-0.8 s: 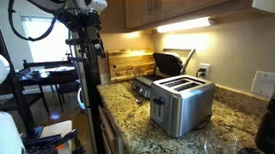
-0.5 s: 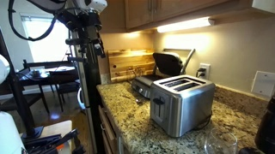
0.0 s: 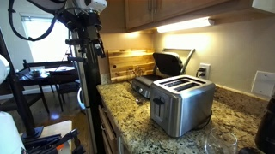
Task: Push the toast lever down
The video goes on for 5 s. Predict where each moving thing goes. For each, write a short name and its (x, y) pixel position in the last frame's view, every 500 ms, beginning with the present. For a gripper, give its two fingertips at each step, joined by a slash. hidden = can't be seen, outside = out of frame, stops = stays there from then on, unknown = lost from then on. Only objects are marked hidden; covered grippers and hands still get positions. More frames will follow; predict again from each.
gripper: (101, 54)/(104, 57) (101, 54)/(104, 57) (101, 54)/(104, 57) (104, 57)/(106, 59) (121, 63)/(120, 65) (140, 74)/(133, 72) (144, 82)/(135, 78) (144, 83)/(136, 78) (150, 88)/(141, 82) (157, 100)/(148, 93) (156, 98)/(152, 96)

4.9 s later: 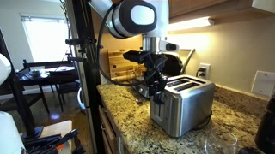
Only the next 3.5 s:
black toaster lever: (159, 101) (159, 102) (159, 108) (159, 113) stops
gripper: (156, 99)/(151, 96) (154, 100)/(154, 100) (156, 106)/(156, 105) (157, 113)/(156, 113) (158, 113)/(158, 113) (159, 107)/(159, 107) (158, 85)/(156, 85) (158, 84)/(151, 80)

